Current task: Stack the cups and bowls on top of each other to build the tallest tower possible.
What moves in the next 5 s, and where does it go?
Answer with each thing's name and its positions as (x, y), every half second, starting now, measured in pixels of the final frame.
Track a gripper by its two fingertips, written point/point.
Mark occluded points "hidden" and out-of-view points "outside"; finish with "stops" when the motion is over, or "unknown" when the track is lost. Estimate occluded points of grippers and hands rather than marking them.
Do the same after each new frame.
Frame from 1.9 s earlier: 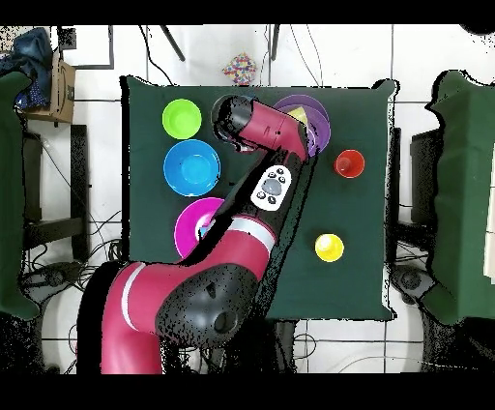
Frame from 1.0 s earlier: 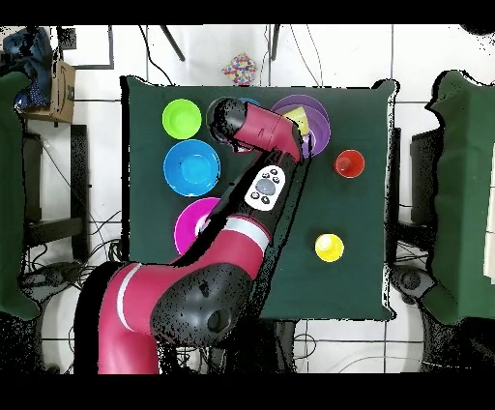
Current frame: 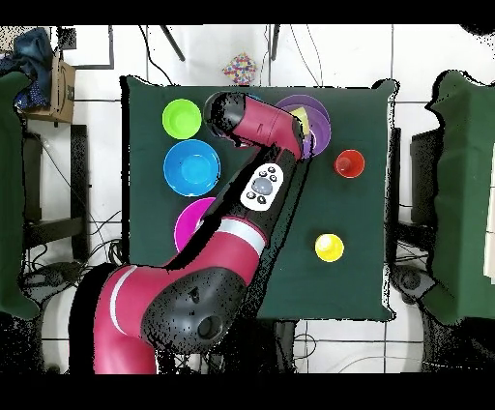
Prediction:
gripper: (252, 133)/(252, 133) (252, 133)/(252, 133) (255, 132)/(255, 132) (253, 128)/(253, 128) (248, 117)/(248, 117) (245, 117)/(245, 117) (251, 115)/(251, 115) (262, 113)/(262, 113) (279, 117)/(279, 117) (292, 126)/(292, 126) (298, 130)/(298, 130)

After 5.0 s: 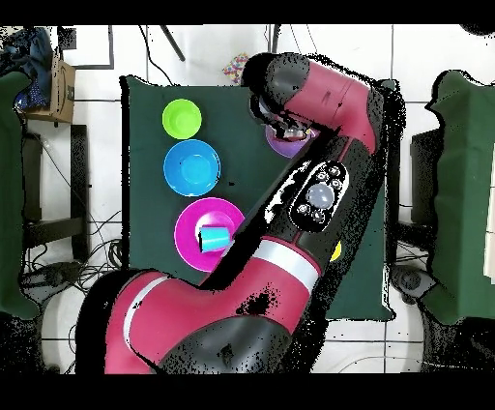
gripper: (298, 130)/(298, 130) (299, 134)/(299, 134) (303, 137)/(303, 137) (312, 142)/(312, 142) (314, 142)/(314, 142) (316, 139)/(316, 139) (314, 139)/(314, 139) (312, 139)/(312, 139) stops

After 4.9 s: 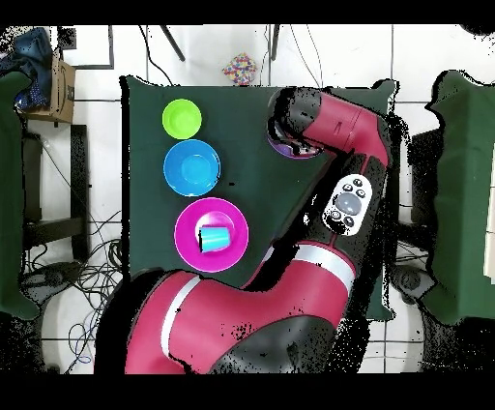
gripper: (310, 142)/(310, 142) (310, 141)/(310, 141) (309, 134)/(310, 150) (309, 134)/(309, 150) (308, 134)/(309, 150) (306, 136)/(306, 151) (301, 140)/(302, 156) (301, 134)/(302, 151) (298, 128)/(299, 145) (286, 128)/(288, 144) (272, 127)/(274, 144)

